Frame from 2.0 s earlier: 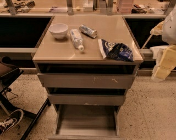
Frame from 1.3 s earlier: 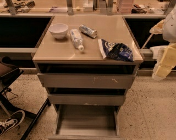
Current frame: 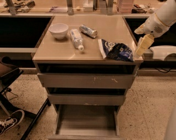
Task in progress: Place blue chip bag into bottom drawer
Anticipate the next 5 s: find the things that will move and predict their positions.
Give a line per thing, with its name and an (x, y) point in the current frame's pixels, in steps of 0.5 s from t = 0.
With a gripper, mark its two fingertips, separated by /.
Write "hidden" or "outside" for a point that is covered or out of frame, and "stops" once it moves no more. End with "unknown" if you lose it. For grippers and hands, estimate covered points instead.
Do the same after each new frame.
blue chip bag: (115, 51) (115, 51) (115, 51) (115, 51) (115, 51) (116, 51) (116, 52) (126, 59) (138, 77) (138, 85) (127, 96)
robot gripper: (136, 56)/(135, 32) (133, 59)/(133, 36) (130, 61)/(130, 40) (127, 59)/(126, 40) (124, 57)/(125, 45) (125, 56)/(126, 46) (126, 56)/(127, 48) (140, 63)/(140, 53) (153, 83)/(156, 72) (153, 90)/(156, 80) (142, 103)/(144, 93)

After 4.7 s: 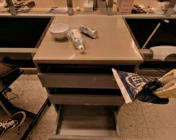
blue chip bag: (138, 87) (122, 101) (106, 114) (91, 130) (82, 133) (90, 124) (96, 119) (99, 118) (101, 119) (103, 121) (103, 122)
robot gripper: (153, 93)/(156, 83) (136, 107)/(138, 98) (118, 122)/(121, 112) (102, 137)/(106, 128) (93, 139)/(95, 133) (98, 132)/(102, 127) (103, 128)/(107, 123) (105, 126)/(110, 122) (106, 126)/(110, 123) (107, 127)/(111, 124) (107, 128)/(110, 126)

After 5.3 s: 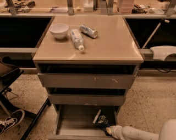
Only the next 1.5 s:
robot gripper: (106, 129)/(110, 127) (106, 129)/(110, 127) (106, 129)/(110, 127) (103, 132)/(109, 127)

